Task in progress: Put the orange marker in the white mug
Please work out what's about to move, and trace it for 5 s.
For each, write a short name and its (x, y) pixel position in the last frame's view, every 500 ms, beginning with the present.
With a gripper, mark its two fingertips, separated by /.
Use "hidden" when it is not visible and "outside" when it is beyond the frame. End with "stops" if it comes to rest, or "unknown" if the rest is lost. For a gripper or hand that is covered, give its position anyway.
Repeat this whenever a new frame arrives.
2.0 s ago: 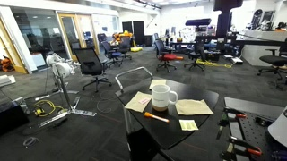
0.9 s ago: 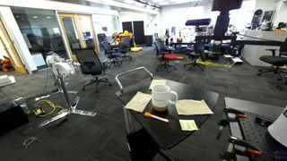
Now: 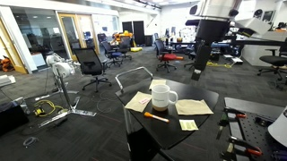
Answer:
gripper: (196, 70)/(194, 79) (186, 86)/(183, 96) (189, 96)/(182, 109) (183, 104)/(175, 116) (179, 106)/(171, 117) (174, 108)/(167, 120) (169, 111)/(161, 122) (165, 112)/(156, 123) (163, 114)/(154, 125) (158, 118)/(154, 123) (156, 119)/(155, 121)

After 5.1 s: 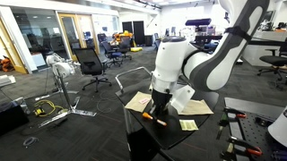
orange marker: (154, 119) (154, 112) (164, 92) (167, 79) (170, 65) (173, 57) (174, 57) (174, 57) (174, 57) (173, 56) (173, 54)
gripper: (156, 119)/(154, 120) (156, 113)/(155, 114) (166, 92)/(165, 93) (168, 75)/(167, 76) (171, 63)/(170, 64) (174, 57)/(173, 57) (175, 56)/(174, 57) (175, 57)/(174, 58) (176, 56)/(175, 57) (178, 55)/(178, 56) (179, 51)/(180, 52)

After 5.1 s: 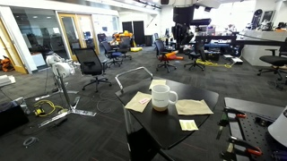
orange marker: (173, 54) (172, 56) (171, 59) (170, 63) (169, 68) (168, 72) (167, 76) (165, 80) (163, 82) (162, 83) (162, 86)
gripper: (179, 51)/(180, 52) (176, 52)/(177, 53) (173, 55)/(175, 56) (170, 59)/(172, 60) (168, 65)/(170, 65) (168, 69)/(170, 69) (166, 73)/(169, 73) (165, 76)/(167, 76) (163, 77)/(165, 78) (162, 79)/(164, 79) (158, 77)/(168, 79)

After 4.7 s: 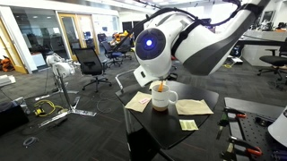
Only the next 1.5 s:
orange marker: (162, 83) (162, 88) (163, 92) (163, 95)
gripper: (161, 79)/(165, 79) (156, 76)/(169, 79) (155, 68)/(171, 73) (160, 46)/(177, 53)

